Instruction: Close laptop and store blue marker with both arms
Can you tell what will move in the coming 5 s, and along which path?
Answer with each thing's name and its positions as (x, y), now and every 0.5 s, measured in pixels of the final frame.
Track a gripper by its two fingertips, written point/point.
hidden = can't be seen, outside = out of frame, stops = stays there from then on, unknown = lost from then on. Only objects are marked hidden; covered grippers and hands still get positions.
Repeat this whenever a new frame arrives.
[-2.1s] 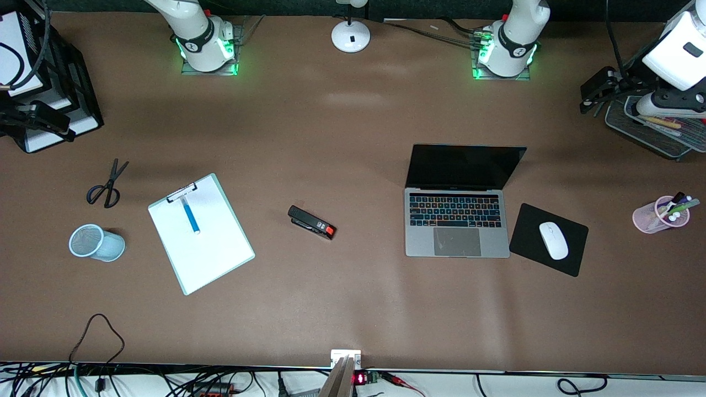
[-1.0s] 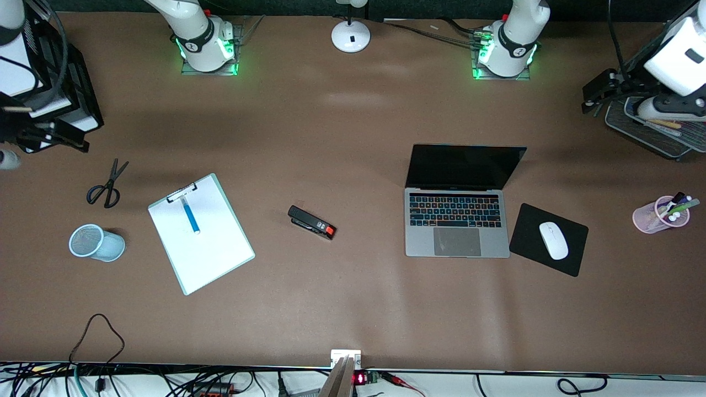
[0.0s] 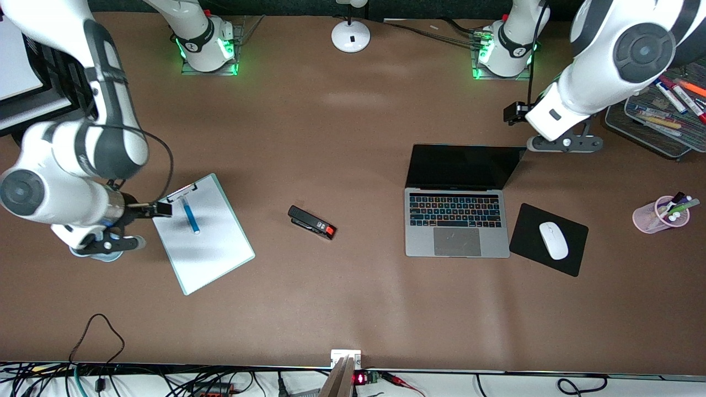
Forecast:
silver laptop: (461, 201) (461, 201) (461, 201) (461, 201) (461, 202) (459, 205) (458, 211) (457, 217) stops
blue marker: (190, 214) (190, 214) (190, 214) (190, 214) (190, 214) (190, 214) (190, 214) (190, 214) (189, 215) (179, 221) (138, 237)
robot's left gripper: (511, 121)/(550, 122) (495, 121)/(532, 123) (485, 125)/(520, 126) (476, 133)/(509, 134) (471, 143)/(503, 145) (468, 152)/(500, 153) (464, 169)/(496, 170) (461, 185)/(492, 187) (457, 200)/(487, 201) (452, 212)/(481, 213) (448, 218)/(476, 219)
robot's right gripper: (132, 217)/(166, 213) (152, 227)/(183, 218) (164, 235)/(192, 221) (170, 236)/(196, 223) (175, 236)/(197, 224) (179, 234)/(199, 224) (184, 233)/(199, 226) (186, 233)/(197, 227) (189, 232)/(194, 229) (184, 240)/(190, 237) (149, 254)/(155, 252)

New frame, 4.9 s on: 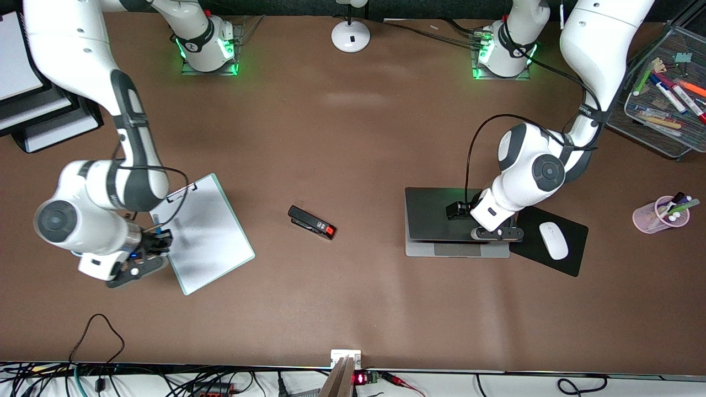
blue marker: (149, 236) (104, 242) (72, 250) (56, 251) (56, 241) (58, 238) (68, 233) (75, 226) (82, 226) (86, 230) (87, 235)
robot's left gripper: (449, 217)/(477, 218) (445, 221)/(472, 221) (444, 224)/(471, 224) (454, 225)/(483, 225) (475, 211)/(507, 211) (507, 202)/(545, 202) (539, 181)/(583, 180) (554, 157)/(602, 156) (562, 130)/(611, 128) (573, 118)/(621, 117) (570, 110)/(617, 111)
robot's right gripper: (159, 252)/(165, 250) (112, 256)/(120, 253) (74, 259)/(80, 253) (58, 259)/(64, 252) (54, 247)/(59, 240) (56, 241)/(61, 234) (67, 235)/(71, 229) (75, 223)/(78, 217) (84, 223)/(86, 218) (87, 227)/(90, 221) (89, 232)/(91, 226)

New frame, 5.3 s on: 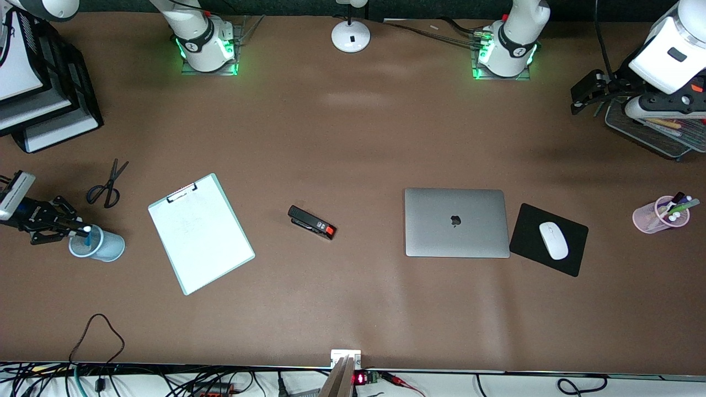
robot's right gripper: (89, 235)/(92, 229) (93, 239)/(96, 233) (93, 241)/(96, 236) (83, 250)/(95, 227) (67, 244)/(81, 212) (51, 234)/(66, 199) (65, 239)/(81, 201) (98, 238)/(116, 201) (114, 215)/(142, 187) (104, 177)/(141, 168) (36, 155)/(80, 156)

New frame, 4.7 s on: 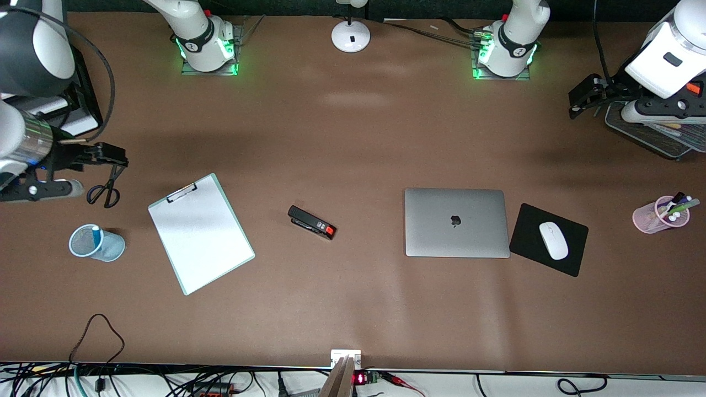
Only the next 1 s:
robot's right gripper: (81, 167)/(122, 164) (17, 149)/(63, 150) (21, 130)/(66, 132)

